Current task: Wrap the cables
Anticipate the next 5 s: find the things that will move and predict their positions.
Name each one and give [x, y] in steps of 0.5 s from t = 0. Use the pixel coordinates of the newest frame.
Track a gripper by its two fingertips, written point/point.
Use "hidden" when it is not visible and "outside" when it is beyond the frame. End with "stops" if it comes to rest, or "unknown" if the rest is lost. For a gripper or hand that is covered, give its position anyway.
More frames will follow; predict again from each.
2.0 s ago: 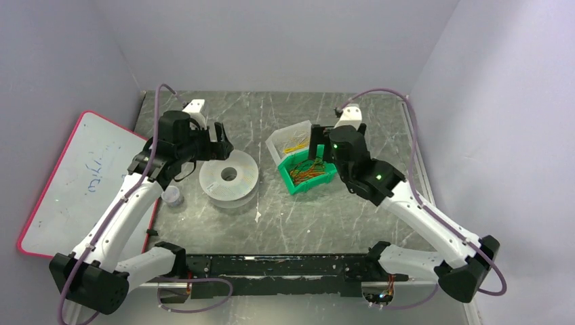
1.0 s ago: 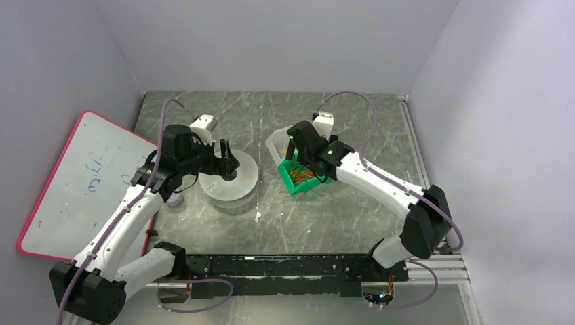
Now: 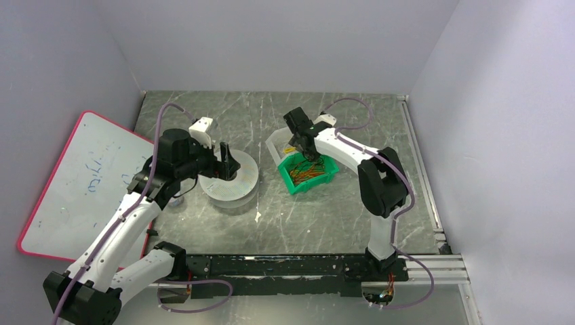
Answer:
green plastic bin: [307, 170] [314, 168] [327, 159] [336, 141] stops
white bin with yellow cables: [292, 144] [287, 149] [296, 145] [303, 139] stops
thin red cable: [308, 173] [317, 170] [330, 161] [338, 144] stops
robot's left gripper: [218, 160]/[239, 166] [216, 159]/[238, 165] [215, 159]/[237, 164] [215, 159]/[238, 165] [215, 160]/[237, 165] [215, 166]/[238, 168] [228, 175]/[253, 178] [234, 174]/[258, 177] [237, 175]/[261, 178] [237, 178]/[260, 181] [240, 179]/[260, 182]
robot's right gripper: [298, 144]/[312, 153] [303, 146]/[309, 150] [314, 139]/[319, 141] [317, 129]/[322, 129] [314, 126]/[328, 125] [322, 122]/[340, 125] [314, 150]/[335, 151] [320, 153]/[344, 153] stops

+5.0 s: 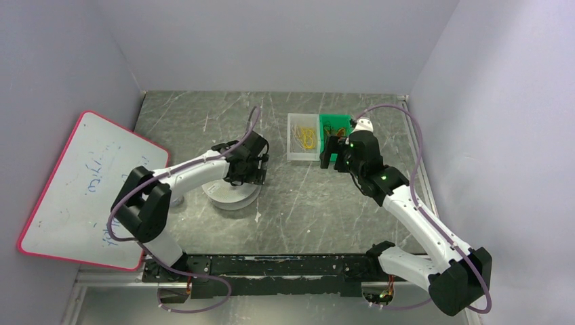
translucent white spool: [231, 180] [244, 172] [275, 164] [299, 168] [301, 170] [297, 170] [293, 169] [290, 168] stops
robot's left gripper: [240, 179]/[260, 183] [250, 167]/[270, 170] [276, 162]/[290, 165] [295, 168]/[300, 167] [296, 171]/[299, 168] [292, 168]/[295, 164] [289, 168]/[292, 164] [285, 169]/[288, 163] [283, 169]/[287, 163] [274, 168]/[280, 164] [261, 159]/[273, 157]

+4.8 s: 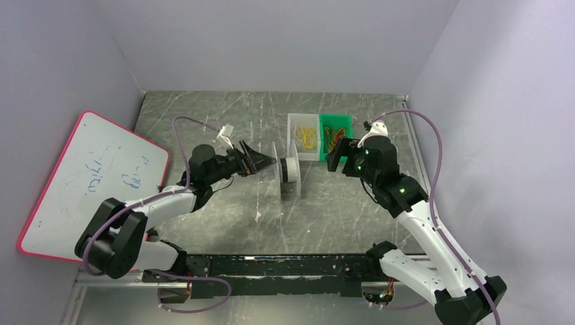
thin red cable: [339, 140] [339, 140] [339, 140] [339, 140] [339, 140] [339, 139] [341, 133] [346, 112] [353, 84] [369, 71] [377, 71]
robot's left gripper: [265, 162]/[275, 160] [248, 149]/[266, 149] [219, 141]/[244, 144] [211, 153]/[237, 159] [209, 154]/[235, 161] [209, 154]/[235, 161] [209, 154]/[235, 161] [209, 154]/[235, 160] [209, 154]/[235, 160] [217, 145]/[242, 151] [256, 101]/[274, 116]
robot's right gripper: [328, 156]/[351, 158] [329, 150]/[353, 154] [337, 134]/[358, 139] [351, 119]/[365, 125] [349, 118]/[358, 123] [355, 118]/[355, 118] [364, 83]/[364, 83] [375, 25]/[375, 25] outside outside outside

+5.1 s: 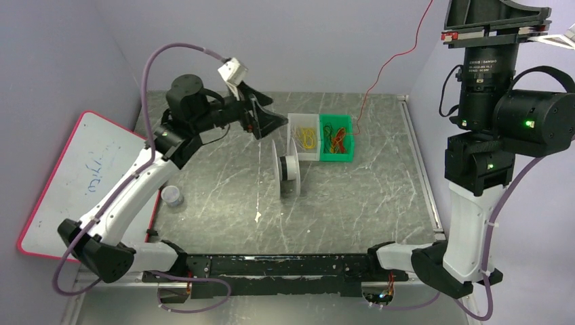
thin red cable: [379, 72] [371, 71] [383, 73] [409, 78] [413, 88] [395, 92] [370, 104] [343, 141] [381, 132] [408, 131] [412, 152]
robot's left gripper: [274, 102]/[288, 121] [330, 114]/[337, 137] [361, 113]/[369, 136] [371, 132]/[376, 150] [363, 164]/[363, 166] [360, 149]/[360, 150] [352, 139]/[352, 140] [316, 142]/[316, 143] [353, 154]/[353, 154] [391, 136]/[391, 137] [390, 165]/[390, 172]
robot's right gripper: outside outside outside outside outside [486, 17]/[486, 17] [446, 33]/[446, 33] [467, 38]/[467, 38] [486, 27]/[486, 27] [534, 21]/[534, 21] [509, 40]/[509, 40]

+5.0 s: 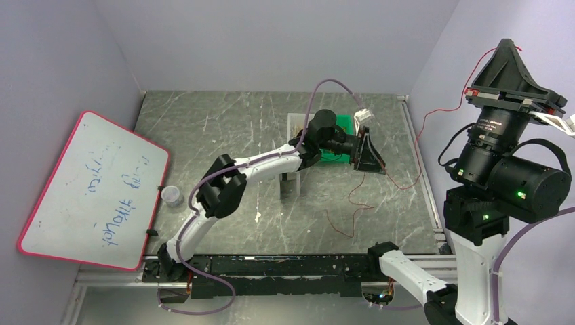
thin red cable: [412, 154] [394, 147] [376, 149] [357, 162] [343, 178] [338, 187] [337, 191] stops
robot's left gripper: [386, 166]/[387, 173] [360, 158]/[369, 169] [330, 145]/[346, 159] [296, 130]/[316, 149] [283, 137]/[301, 160] [304, 145]/[316, 168] [320, 144]/[324, 163] [327, 156]/[328, 157] [325, 157]/[325, 158] [314, 157]/[314, 158] [313, 156]/[313, 156]
robot's right gripper: [510, 40]/[510, 40] [498, 37]/[498, 37] [442, 38]/[442, 38] [367, 67]/[367, 67] [328, 96]/[328, 96] [317, 126]/[317, 126] [314, 142]/[314, 142] [315, 144]/[315, 144] [318, 156]/[324, 137] [323, 178]/[331, 160] [316, 185]/[317, 176]

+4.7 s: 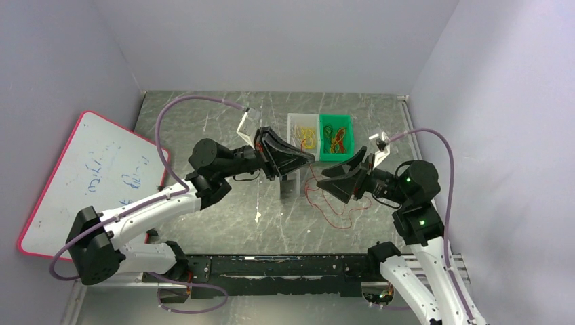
translucent white spool: [287, 169] [287, 169] [287, 169] [287, 169] [287, 169] [287, 169] [286, 169] [284, 170] [277, 174] [266, 186] [265, 192]
robot's left gripper: [313, 158]/[313, 159] [313, 155]/[313, 155] [315, 154]/[315, 155] [316, 154]/[316, 155] [300, 137]/[306, 150] [273, 145]/[291, 149] [268, 161]/[286, 164] [272, 164]/[276, 165] [265, 165]/[265, 166] [247, 178]/[248, 179] [254, 184]/[254, 184]
robot's right gripper: [318, 182]/[322, 171] [315, 185]/[316, 179] [314, 182]/[314, 178] [312, 179]/[312, 179] [321, 161]/[321, 161] [338, 143]/[338, 143] [341, 145]/[341, 145] [335, 148]/[335, 148] [323, 150]/[323, 150] [317, 155]/[317, 155] [311, 166]/[311, 166]

